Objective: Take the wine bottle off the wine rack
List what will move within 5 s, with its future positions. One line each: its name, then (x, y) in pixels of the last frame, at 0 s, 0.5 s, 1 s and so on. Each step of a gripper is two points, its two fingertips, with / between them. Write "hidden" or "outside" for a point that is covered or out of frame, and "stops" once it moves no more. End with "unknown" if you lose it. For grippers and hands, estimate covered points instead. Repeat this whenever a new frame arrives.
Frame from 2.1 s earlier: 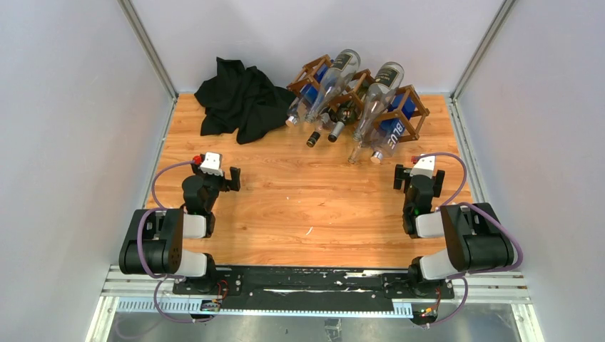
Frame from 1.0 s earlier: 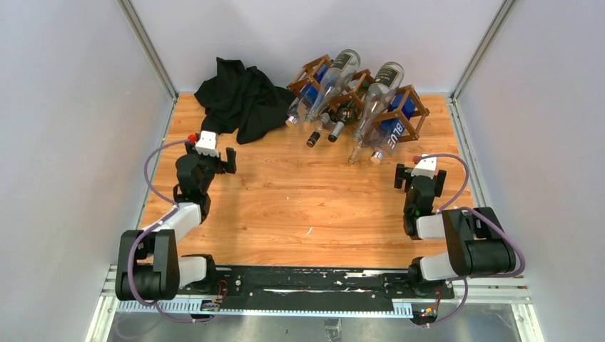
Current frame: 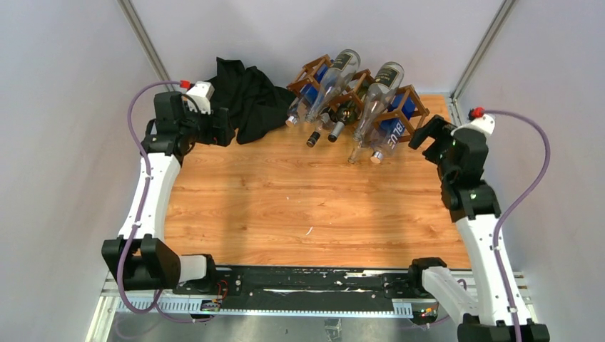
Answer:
clear wine bottle with dark label: (334, 81) (334, 81) (334, 81) (334, 81) (333, 81) (331, 80) (330, 83) (326, 90) (314, 106) (283, 139) (262, 157)
robot's left gripper: (209, 128)/(234, 133) (210, 132)/(235, 138) (214, 135)/(238, 141) (215, 144)/(239, 151) (219, 145)/(243, 152) (217, 141)/(241, 149) (215, 137)/(239, 148) (222, 128)/(244, 144) (240, 115)/(254, 142) (252, 135)/(254, 167) (262, 152)/(258, 181)
robot's right gripper: (415, 130)/(442, 144) (342, 105)/(370, 113) (309, 105)/(335, 113) (310, 106)/(331, 115) (311, 103)/(328, 112) (313, 106)/(324, 111) (313, 112)/(324, 117) (315, 122)/(326, 126) (310, 139)/(321, 142) (289, 175)/(299, 174) (276, 189)/(286, 186)

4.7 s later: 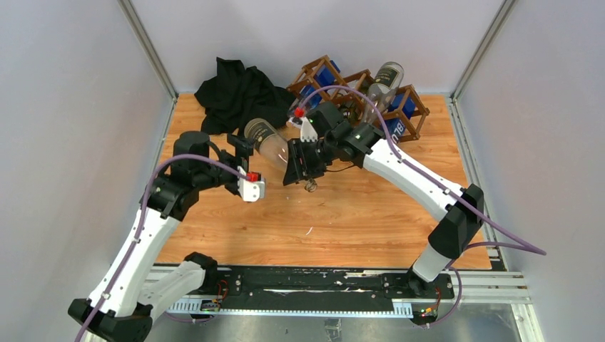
clear wine bottle with dark label: (276, 149) (255, 160) (243, 166) (250, 171) (254, 172) (263, 169) (271, 168) (274, 167) (278, 170) stops
robot's left gripper: (256, 141)/(255, 172) (265, 153)/(260, 182) (267, 165)/(263, 184) (271, 172)/(268, 193) (267, 164)/(269, 187) (267, 139)/(280, 161) (276, 143)/(288, 161) (280, 144)/(291, 160) (278, 134)/(293, 152) (276, 125)/(290, 143) (277, 126)/(284, 134)
robot's right gripper: (284, 183)/(294, 181) (270, 192)/(279, 189) (260, 199)/(269, 195) (262, 174)/(275, 168) (285, 161)/(302, 155) (300, 187)/(316, 173) (278, 187)/(288, 164) (260, 187)/(270, 164) (260, 187)/(270, 163) (263, 193)/(273, 169) (264, 195)/(275, 172)

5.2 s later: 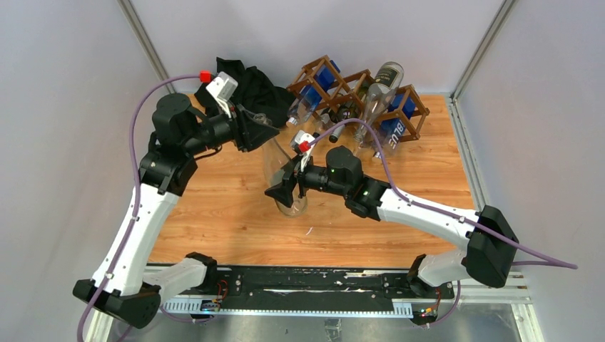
clear wine bottle with dark label: (282, 173) (282, 169) (271, 160) (245, 144) (244, 135) (244, 125) (244, 119) (242, 121) (240, 122) stops
robot's left gripper: (271, 122)/(278, 128) (268, 122)/(274, 127) (255, 113)/(262, 119) (242, 109)/(250, 115) (243, 111)/(251, 115) (242, 97)/(250, 101) (241, 87)/(248, 92) (233, 88)/(254, 102) (228, 87)/(251, 100) (218, 85)/(243, 98) (211, 78)/(238, 91)
robot's right gripper: (265, 192)/(278, 170) (268, 187)/(285, 166) (271, 185)/(290, 164) (281, 183)/(301, 164) (311, 147)/(336, 136) (340, 120)/(367, 120) (355, 120)/(382, 125) (348, 123)/(371, 130) (352, 121)/(368, 127) stops

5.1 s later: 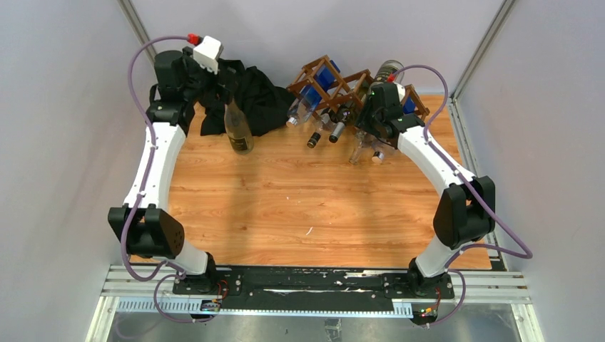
clear wine bottle with dark label: (379, 94) (373, 89) (361, 90) (333, 107) (293, 138) (283, 160) (275, 168) (268, 173) (264, 179) (275, 188) (277, 190)
robot's left gripper: (209, 70)/(236, 84) (211, 55)/(238, 73) (229, 88)/(249, 114) (264, 126)/(268, 160) (292, 152)/(284, 176) (306, 168)/(296, 190) (302, 175)/(297, 194) (295, 179)/(292, 195) (292, 184)/(289, 200) (286, 191)/(283, 206) (283, 191)/(282, 204)
robot's right gripper: (356, 122)/(367, 127) (358, 114)/(369, 119) (358, 109)/(369, 114) (327, 140)/(337, 142) (302, 176)/(311, 174) (296, 193)/(305, 191) (289, 201)/(298, 199) (284, 203)/(292, 201) (284, 208)/(292, 207) (283, 202)/(293, 199) (292, 191)/(303, 188)

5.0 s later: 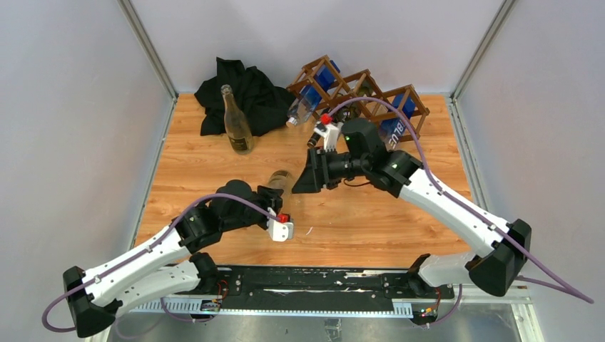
clear wine bottle with dark label: (277, 191) (276, 173) (274, 183) (264, 167) (238, 150) (216, 140) (212, 128) (211, 124) stops
robot's left gripper: (283, 191)/(282, 204) (278, 158)/(283, 173) (278, 164)/(284, 175) (267, 147)/(274, 156) (232, 128)/(241, 136) (209, 120)/(218, 126) (209, 104)/(219, 109) (202, 99)/(213, 102) (189, 90)/(215, 98) (172, 66)/(202, 78) (178, 81)/(206, 93)
robot's right gripper: (292, 190)/(304, 187) (307, 182)/(323, 170) (291, 181)/(305, 162) (281, 184)/(296, 165) (294, 178)/(313, 161) (302, 175)/(323, 161) (314, 165)/(337, 155) (318, 161)/(342, 152) (313, 147)/(338, 142) (302, 116)/(327, 126) (297, 103)/(319, 118)

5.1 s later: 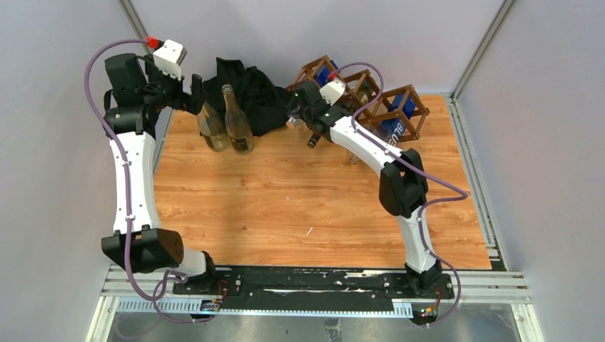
square blue bottle: (313, 92) (313, 92) (313, 92) (313, 95) (312, 101) (307, 114) (307, 127) (310, 139) (308, 153) (305, 176) (297, 192)
robot's left gripper: (178, 82)/(207, 94) (183, 84)/(211, 97) (184, 84)/(212, 97) (185, 83)/(213, 96) (192, 88)/(217, 100) (199, 89)/(220, 101) (217, 97)/(237, 117) (226, 105)/(241, 135) (244, 134)/(248, 168) (279, 171)/(271, 204) (297, 189)/(291, 221)
robot's right gripper: (297, 103)/(318, 118) (296, 102)/(316, 117) (297, 102)/(311, 113) (297, 105)/(311, 116) (296, 112)/(310, 122) (291, 127)/(306, 136) (298, 141)/(313, 148) (302, 153)/(317, 160) (304, 167)/(319, 172) (306, 189)/(321, 191) (301, 203)/(315, 203)

